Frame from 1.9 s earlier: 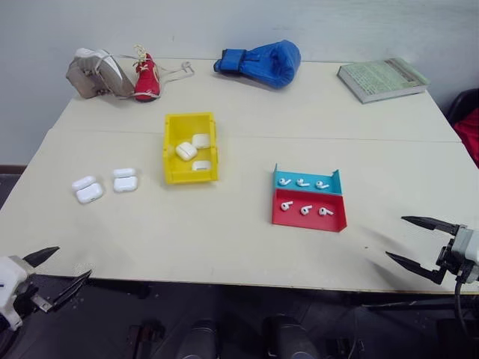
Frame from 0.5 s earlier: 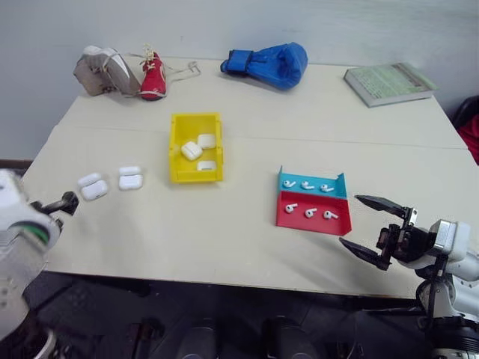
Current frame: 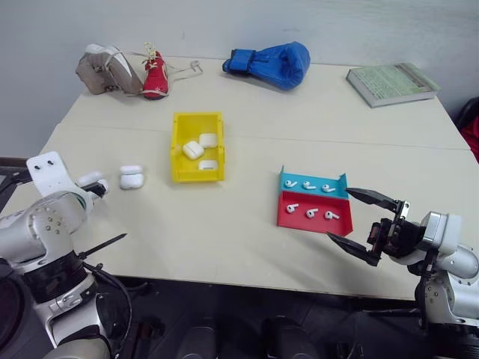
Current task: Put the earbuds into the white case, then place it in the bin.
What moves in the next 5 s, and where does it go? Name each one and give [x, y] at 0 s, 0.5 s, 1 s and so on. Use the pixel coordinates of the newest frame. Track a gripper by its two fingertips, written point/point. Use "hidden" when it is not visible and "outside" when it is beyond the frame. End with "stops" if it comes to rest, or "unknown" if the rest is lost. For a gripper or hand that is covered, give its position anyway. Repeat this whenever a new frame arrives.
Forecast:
white earbud charging case: [94, 185] [96, 185] [99, 184] [100, 183] [100, 183] [134, 159] [214, 153] [271, 178] [266, 197] [265, 212] [264, 216]
left gripper: [72, 191]/[103, 197] [77, 194]/[110, 191] [82, 194]/[114, 187] [85, 194]/[115, 185] [88, 193]/[113, 183] [125, 162]/[148, 169] [207, 147]/[225, 178] [267, 169]/[281, 206] [262, 189]/[278, 224] [260, 200]/[276, 237] [259, 205]/[275, 242]
right gripper: [345, 189]/[326, 232] [345, 182]/[325, 225] [345, 185]/[325, 226] [345, 185]/[326, 227] [346, 190]/[327, 231] [352, 196]/[335, 237] [377, 222]/[359, 259] [416, 253]/[393, 285] [378, 220]/[364, 254] [348, 207]/[340, 228] [338, 205]/[333, 222]

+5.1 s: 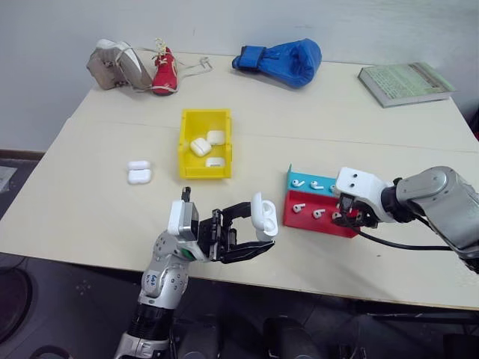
white earbud charging case: [263, 217] [262, 215] [261, 214] [257, 212] [251, 195] [260, 180] [262, 180] [263, 182] [243, 191] [248, 203] [250, 199]
white earbud: [338, 216] [337, 215] [337, 214] [337, 214] [325, 158] [284, 151] [273, 162] [275, 173] [250, 182] [254, 195] [256, 190]
white earbud: [335, 189] [334, 188] [334, 188] [334, 188] [334, 188] hidden hidden hidden [339, 191] [325, 185] [337, 186]
left gripper: [259, 206]/[275, 242] [257, 205]/[273, 239] [257, 204]/[273, 239] [253, 203]/[269, 238] [246, 188]/[261, 224] [254, 174]/[272, 212] [255, 174]/[274, 212] [257, 177]/[275, 215] [238, 183]/[254, 218] [243, 193]/[258, 230] [246, 190]/[261, 225]
right gripper: [337, 206]/[332, 221] [336, 207]/[332, 225] [335, 210]/[332, 219] [336, 210]/[332, 218] [323, 147]/[320, 159] [281, 136]/[278, 153] [271, 149]/[266, 164] [275, 160]/[271, 175] [350, 158]/[334, 203] [429, 196]/[402, 225] [356, 158]/[346, 188]

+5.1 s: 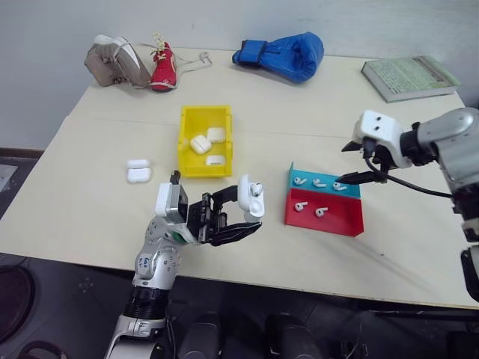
white earbud charging case: [251, 198] [249, 198] [249, 197] [247, 196] [245, 195] [247, 191] [254, 179] [261, 173] [263, 177] [259, 175] [257, 183]
white earbud: [257, 189] [255, 189] [254, 188] [252, 187] [250, 186] [252, 181] [259, 169] [266, 164] [269, 169] [265, 167] [258, 173]
white earbud: [339, 186] [332, 184] [331, 184] [331, 184] [330, 184] [331, 166] [316, 145] [286, 162] [274, 178] [267, 182] [260, 185]
left gripper: [246, 189]/[262, 224] [245, 190]/[262, 224] [244, 189]/[261, 221] [242, 188]/[260, 220] [241, 188]/[258, 218] [242, 183]/[260, 215] [248, 172]/[267, 204] [256, 168]/[274, 199] [259, 171]/[276, 203] [255, 169]/[272, 199] [254, 175]/[265, 203]
right gripper: [341, 150]/[335, 180] [333, 166]/[333, 183] [331, 171]/[333, 187] [329, 175]/[331, 188] [328, 178]/[330, 188] [329, 160]/[329, 171] [316, 139]/[311, 150] [288, 156]/[281, 167] [277, 171]/[271, 184] [283, 175]/[281, 195] [317, 186]/[316, 210]

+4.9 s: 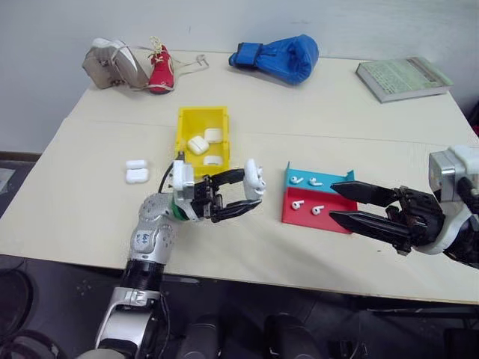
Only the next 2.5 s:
white earbud charging case: [254, 180] [271, 194] [258, 192] [227, 167] [210, 154] [204, 147]
left gripper: [251, 173]/[262, 200] [269, 182]/[275, 212] [255, 180]/[262, 208] [210, 161]/[224, 186] [173, 154]/[192, 179] [149, 170]/[168, 197]
right gripper: [330, 185]/[329, 214] [264, 189]/[263, 194] [312, 195]/[311, 201] [352, 193]/[339, 212] [371, 186]/[346, 213] [378, 185]/[350, 219]

